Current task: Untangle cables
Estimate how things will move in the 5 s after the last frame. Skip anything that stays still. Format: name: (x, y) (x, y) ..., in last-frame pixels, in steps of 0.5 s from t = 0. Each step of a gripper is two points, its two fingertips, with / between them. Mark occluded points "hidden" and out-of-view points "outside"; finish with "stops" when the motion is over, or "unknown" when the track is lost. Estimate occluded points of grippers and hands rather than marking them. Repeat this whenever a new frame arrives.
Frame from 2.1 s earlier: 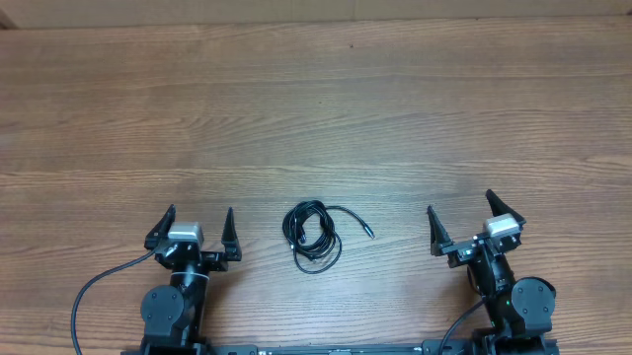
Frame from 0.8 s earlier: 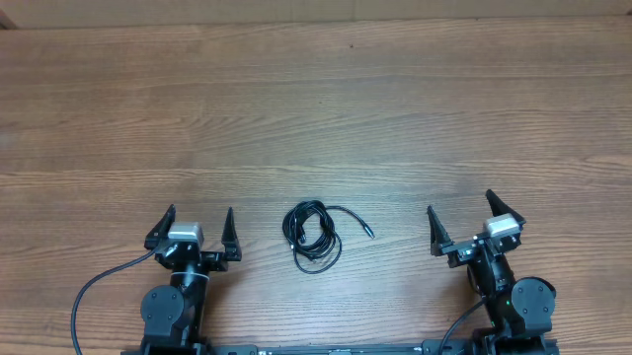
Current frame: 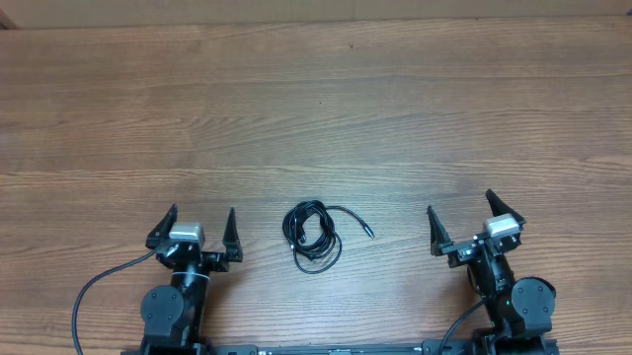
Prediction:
robot's left gripper: (178, 206)/(230, 209) (183, 205)/(235, 211) (183, 207)/(236, 213) (172, 207)/(228, 213) (180, 190)/(235, 198) (200, 174)/(252, 181) (245, 181)/(287, 191) (272, 170)/(307, 191) (282, 183)/(305, 203) (292, 188)/(311, 206) (298, 200)/(310, 211)

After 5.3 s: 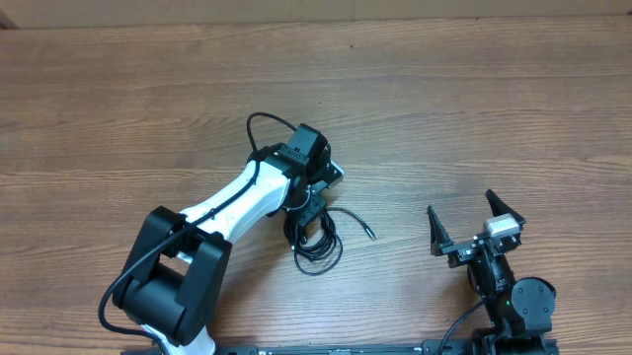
black coiled cable: (317, 236) (325, 225) (332, 211) (333, 210) (331, 212) (330, 214) (327, 211) (336, 219) (340, 200) (345, 189) (361, 184)
robot's left gripper: (303, 205)/(311, 213) (310, 205)/(310, 206) (307, 188)/(311, 188) (292, 185)/(319, 189) (294, 189)/(310, 193) (295, 200)/(305, 202) (302, 200)/(302, 200) (310, 206)/(310, 206) (317, 201)/(317, 201) (312, 197)/(313, 196) (331, 193)/(331, 193)
robot's right gripper: (432, 207)/(485, 192) (432, 207)/(485, 192) (432, 207)/(485, 192) (432, 207)/(485, 192) (432, 207)/(485, 192) (432, 207)/(485, 192) (432, 207)/(485, 192) (432, 207)/(485, 192) (424, 211)/(464, 197) (412, 225)/(423, 219) (400, 233)/(405, 237)

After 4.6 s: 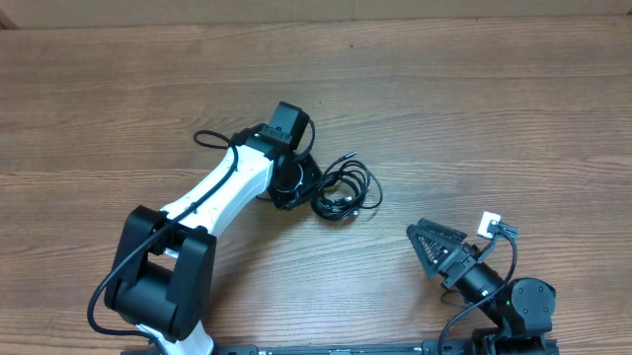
black coiled cable: (346, 188) (364, 183) (376, 177) (386, 181) (396, 185) (401, 187) (404, 189) (405, 189) (397, 190) (388, 191) (381, 191)
robot's left gripper: (315, 195)/(316, 194) (335, 192)/(336, 192) (348, 193)/(348, 193) (364, 197)/(364, 197) (368, 202)/(368, 202) (366, 202)/(366, 202) (383, 197)/(383, 197) (396, 189)/(396, 189) (375, 162)/(375, 162) (335, 134)/(342, 124) (337, 157)/(353, 139)
robot's right gripper: (409, 229)/(419, 222) (401, 230)/(404, 239) (405, 218)/(414, 228) (387, 220)/(398, 225) (387, 209)/(396, 216) (391, 214)/(391, 215) (396, 219)/(396, 219) (409, 215)/(409, 215) (417, 219)/(417, 219) (412, 213)/(414, 215) (384, 198)/(396, 204)

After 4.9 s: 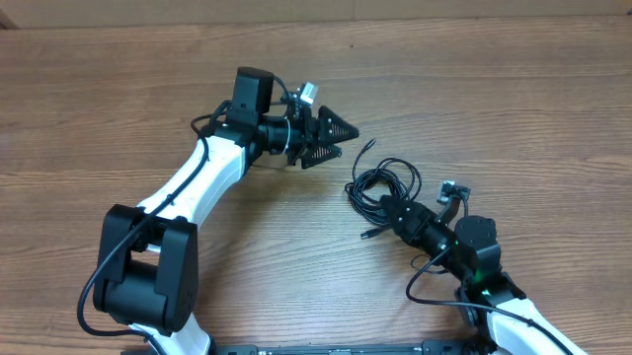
black coiled cable: (381, 191) (382, 192) (382, 192) (384, 193) (385, 194) (382, 188) (388, 197) (401, 192) (377, 180) (362, 195) (365, 208)
robot's left gripper: (341, 151)/(356, 134) (321, 187)/(342, 175) (329, 198)/(346, 181) (352, 206)/(356, 201) (358, 192)/(358, 192) (344, 171)/(344, 171) (369, 173)/(369, 173) (397, 180)/(397, 181) (368, 158)/(369, 158) (357, 179)/(357, 179) (360, 188)/(360, 188)
robot's right gripper: (384, 199)/(392, 203) (417, 179)/(429, 189) (412, 199)/(428, 216) (407, 205)/(424, 223) (398, 204)/(415, 219) (385, 206)/(392, 200) (395, 200)/(396, 200) (403, 202)/(404, 204) (390, 207)/(397, 211) (384, 208)/(390, 197) (389, 196)/(401, 187)

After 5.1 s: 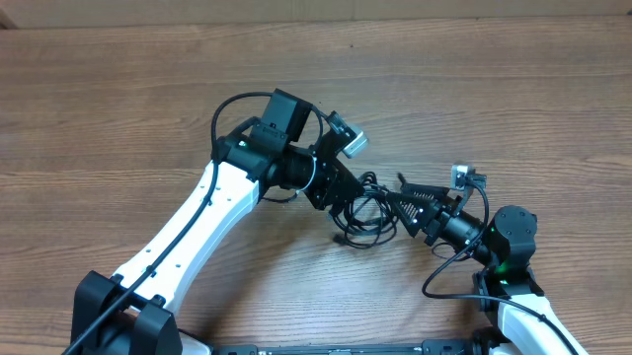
black coiled cable: (366, 210) (370, 213) (351, 213) (310, 201) (285, 188) (279, 185) (282, 184) (317, 173) (342, 168) (348, 170) (351, 171)
robot's left gripper: (362, 191)/(362, 191) (369, 189)/(369, 189) (325, 164)/(325, 164) (256, 162)/(256, 162) (269, 158)/(279, 153) (262, 169)/(301, 155) (285, 188)/(294, 182) (326, 169)/(326, 169) (342, 137)/(342, 137) (334, 136)/(335, 136) (328, 145)/(328, 145)
robot's right gripper: (390, 194)/(403, 185) (383, 200)/(384, 199) (375, 216)/(375, 216) (375, 218)/(375, 218) (382, 217)/(385, 218) (382, 214)/(394, 219) (381, 216)/(394, 221) (381, 215)/(395, 221) (383, 205)/(391, 217) (373, 195)/(377, 203) (345, 210)/(354, 214)

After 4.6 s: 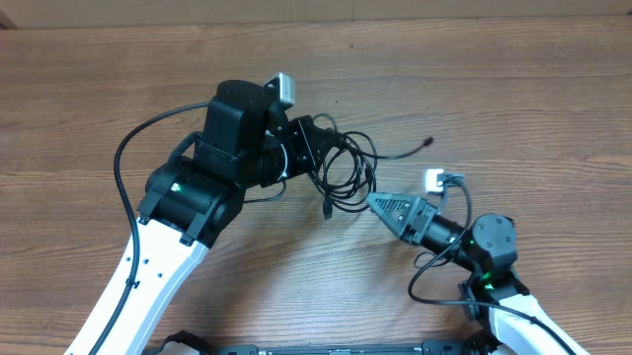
black coiled cable: (349, 171) (351, 171) (354, 171) (346, 182) (331, 200) (327, 204) (333, 198) (336, 202) (339, 208) stops
robot's left gripper: (332, 137)/(332, 137) (329, 145)/(329, 145) (353, 142)/(353, 142) (304, 128)/(304, 128) (230, 137)/(251, 129) (256, 172)/(282, 163) (297, 179)/(309, 177) (326, 181)/(330, 180) (330, 186)/(347, 186) (322, 196)/(337, 197) (336, 196)/(337, 196)
robot's right gripper: (367, 198)/(371, 203) (347, 206)/(356, 211) (362, 187)/(371, 194) (367, 202)/(367, 202) (350, 219)/(350, 219) (351, 213)/(351, 213) (355, 207)/(355, 207) (354, 208)/(354, 208) (354, 209)/(354, 209) (354, 208)/(354, 208) (358, 214)/(358, 214)

